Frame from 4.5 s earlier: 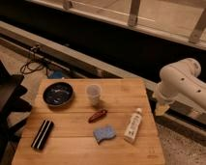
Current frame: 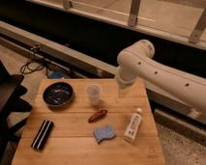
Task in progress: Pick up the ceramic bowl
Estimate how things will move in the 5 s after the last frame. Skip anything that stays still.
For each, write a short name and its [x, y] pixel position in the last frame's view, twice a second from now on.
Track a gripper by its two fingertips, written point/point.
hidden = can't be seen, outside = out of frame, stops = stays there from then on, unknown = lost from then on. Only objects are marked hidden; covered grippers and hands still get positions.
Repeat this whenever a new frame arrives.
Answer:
robot's right gripper: [121, 99]/[115, 81] [111, 94]/[105, 76] [103, 90]/[97, 73] [93, 86]/[87, 68] [84, 84]/[78, 67] [76, 82]/[70, 66] [69, 83]/[63, 67] [66, 85]/[61, 70] [64, 86]/[58, 71] [63, 85]/[58, 71] [62, 86]/[56, 71]

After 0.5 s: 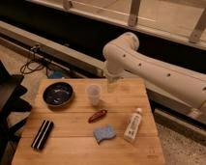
robot's right gripper: [111, 94]/[105, 76] [103, 90]/[97, 73] [93, 86]/[87, 68] [84, 84]/[78, 67] [76, 82]/[70, 66] [69, 83]/[63, 67] [66, 85]/[61, 70] [64, 86]/[58, 71] [63, 85]/[58, 71] [62, 86]/[56, 71] [66, 101]/[62, 87]

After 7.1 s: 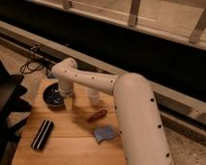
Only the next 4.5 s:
black ceramic bowl: [58, 95] [58, 95] [57, 93] [59, 96] [60, 97] [61, 96] [62, 95] [62, 93] [62, 92] [62, 91]
robot's right gripper: [69, 110]/[64, 96] [69, 112]/[64, 98] [68, 116]/[64, 103] [67, 110]/[66, 107] [67, 109]/[66, 108] [67, 109]/[66, 107] [67, 106]/[66, 105] [66, 103]/[66, 101] [65, 100]/[65, 98] [64, 96]/[63, 95]

